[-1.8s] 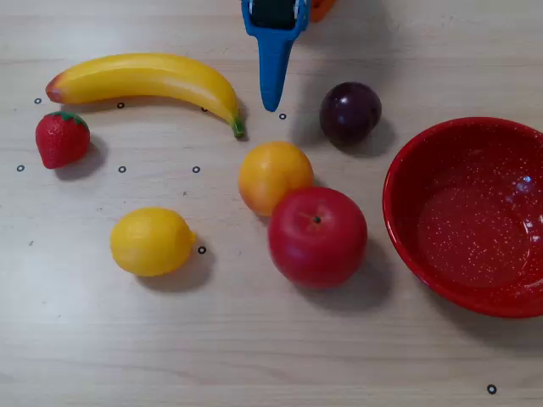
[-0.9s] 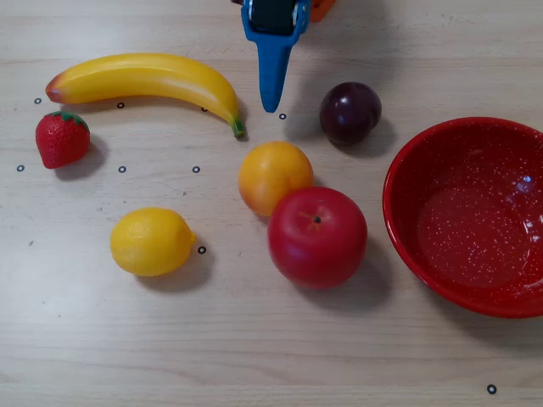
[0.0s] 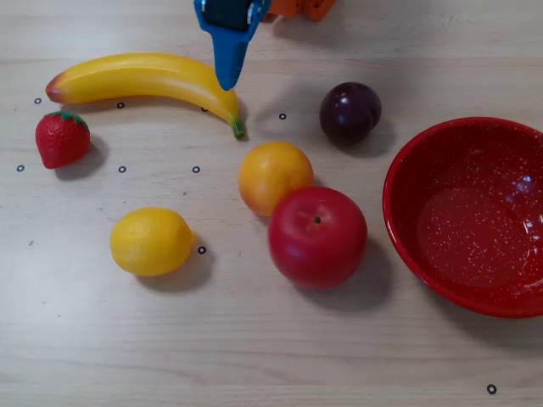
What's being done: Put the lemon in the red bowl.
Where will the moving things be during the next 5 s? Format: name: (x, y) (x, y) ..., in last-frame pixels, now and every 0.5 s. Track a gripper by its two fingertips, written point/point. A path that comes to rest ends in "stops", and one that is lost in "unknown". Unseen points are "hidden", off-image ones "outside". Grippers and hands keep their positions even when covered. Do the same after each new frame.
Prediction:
blue gripper: (227, 89)/(231, 86) (212, 91)/(217, 86) (179, 123)/(187, 113) (147, 177)/(166, 128) (122, 241)/(162, 155) (124, 269)/(161, 178) (126, 294)/(159, 199) (125, 304)/(158, 206) (124, 307)/(158, 208) (125, 309)/(158, 209) (137, 296)/(158, 209)

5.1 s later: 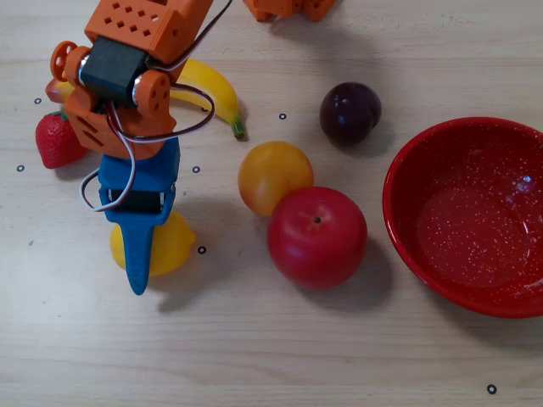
yellow lemon: (152, 242) (149, 228) (148, 233) (150, 231) (156, 196) (206, 117) (349, 86) (456, 115) (498, 176) (498, 227) (506, 237)
blue gripper: (139, 293)/(158, 209) (139, 282)/(156, 205) (137, 282)/(155, 205) (141, 279)/(156, 204) (137, 242)/(165, 172) (183, 169)/(214, 101) (353, 129)/(338, 77) (481, 156)/(428, 108) (532, 218)/(462, 160) (541, 261)/(459, 192) (439, 187)/(391, 126)

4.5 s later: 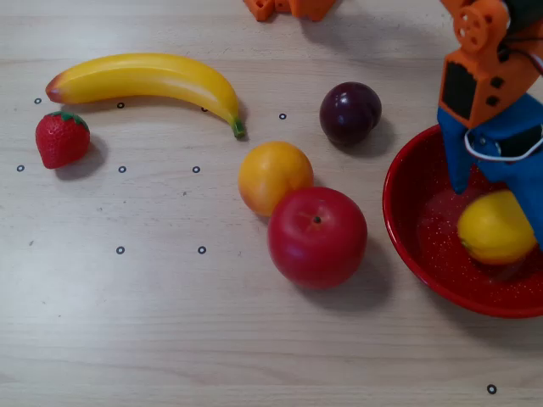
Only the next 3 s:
yellow lemon: (498, 227) (506, 237) (514, 248) (517, 241) (513, 246) (516, 248) (523, 249)
blue gripper: (541, 261)/(459, 192) (439, 187)/(391, 126) (336, 113)/(323, 60) (285, 96)/(287, 52) (284, 113)/(285, 84) (283, 117)/(284, 99) (283, 112)/(284, 101)

